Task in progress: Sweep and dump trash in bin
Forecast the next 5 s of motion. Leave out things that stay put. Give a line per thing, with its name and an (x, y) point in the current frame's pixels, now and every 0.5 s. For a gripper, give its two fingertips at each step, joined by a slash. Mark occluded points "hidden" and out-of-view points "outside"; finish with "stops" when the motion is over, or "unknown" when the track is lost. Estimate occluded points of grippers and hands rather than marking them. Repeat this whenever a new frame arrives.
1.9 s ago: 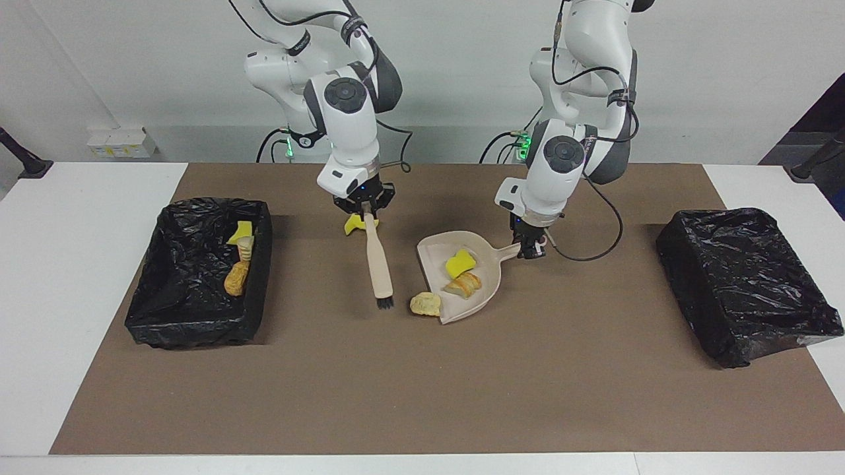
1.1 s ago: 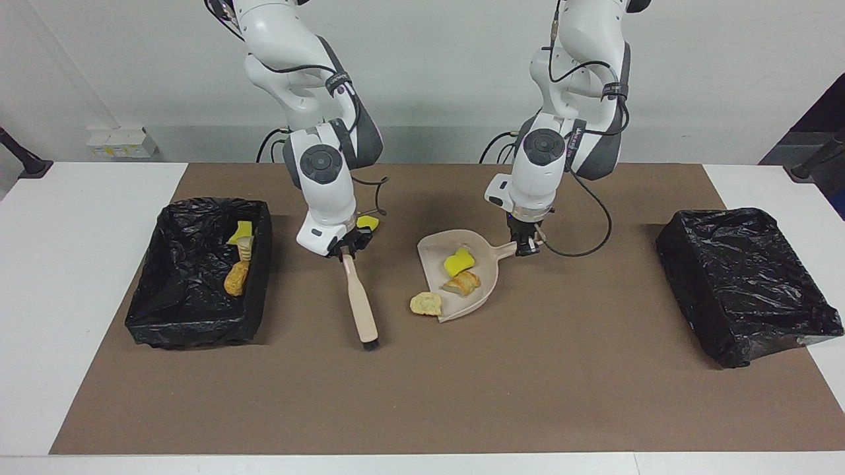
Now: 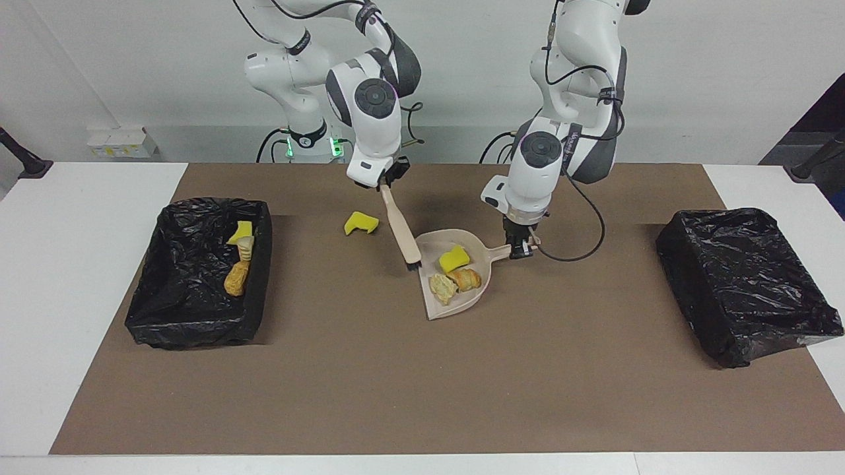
beige hand brush: (400, 226) (329, 220) (325, 203) (343, 204) (380, 207) (415, 199) (417, 195) (421, 190) (452, 184) (463, 189) (456, 195)
beige dustpan: (456, 269) (461, 251) (437, 233) (432, 228) (433, 232) (444, 245) (476, 250) (524, 251) (602, 256) (665, 253) (749, 245)
yellow sponge piece: (454, 257) (461, 241) (437, 222) (432, 216) (439, 223) (461, 239) (491, 245) (542, 248) (620, 250) (684, 246) (754, 240)
notched yellow sponge piece: (362, 223) (362, 223) (362, 223) (369, 223) (400, 222) (442, 224) (468, 231) (518, 230) (592, 232) (653, 229) (723, 225)
pale bread piece: (442, 288) (446, 268) (425, 249) (420, 244) (422, 248) (434, 259) (464, 263) (513, 266) (592, 271) (658, 269) (730, 266)
golden croissant piece: (465, 280) (469, 263) (446, 242) (441, 237) (443, 242) (455, 255) (485, 262) (536, 266) (615, 271) (681, 267) (755, 261)
robot's left gripper: (519, 252)/(522, 262) (513, 232)/(515, 243) (483, 210)/(486, 219) (482, 207)/(485, 216) (481, 214)/(485, 224) (496, 227)/(500, 236) (529, 239)/(532, 249) (587, 241)/(591, 252) (672, 242)/(678, 254) (764, 223)/(772, 235) outside
robot's right gripper: (360, 177)/(370, 175) (328, 179)/(337, 180) (335, 164)/(344, 166) (364, 173)/(372, 174) (400, 168)/(409, 167) (412, 164)/(421, 162) (406, 160)/(415, 158) (412, 155)/(422, 153) (444, 152)/(453, 152) (451, 162)/(459, 162) (449, 165)/(457, 165)

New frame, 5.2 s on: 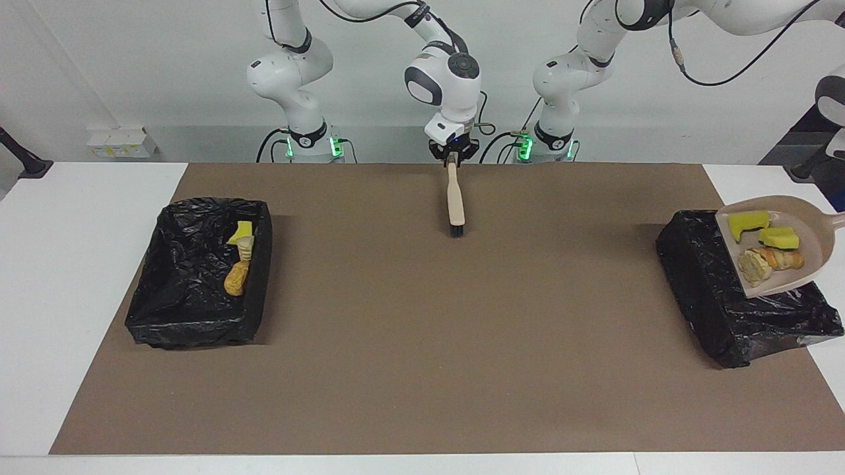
beige dustpan: (779, 243) (807, 251) (825, 238) (814, 225) (611, 265) (560, 278) (511, 289) (472, 299) (449, 305) stops
yellow sponge piece: (779, 237) (766, 265) (775, 269) stops
notched yellow sponge piece: (749, 223) (756, 245) (757, 247) (763, 249) stops
pale bread piece: (755, 265) (724, 292) stops
golden croissant piece: (782, 259) (753, 282) stops
robot's left gripper: outside outside outside (795, 188)/(806, 201) (660, 214)/(671, 225) (554, 224)/(567, 230) (464, 246)/(478, 248) (443, 252)/(463, 253) (502, 266)/(540, 266) (575, 261)/(616, 262) (657, 212)/(701, 215)
robot's right gripper: (446, 166)/(458, 166) (440, 175)/(469, 176) (397, 174)/(435, 174) (309, 177)/(353, 176) (264, 175)/(314, 176) (252, 170)/(301, 172) (229, 166)/(278, 170) (224, 162)/(273, 166) stops

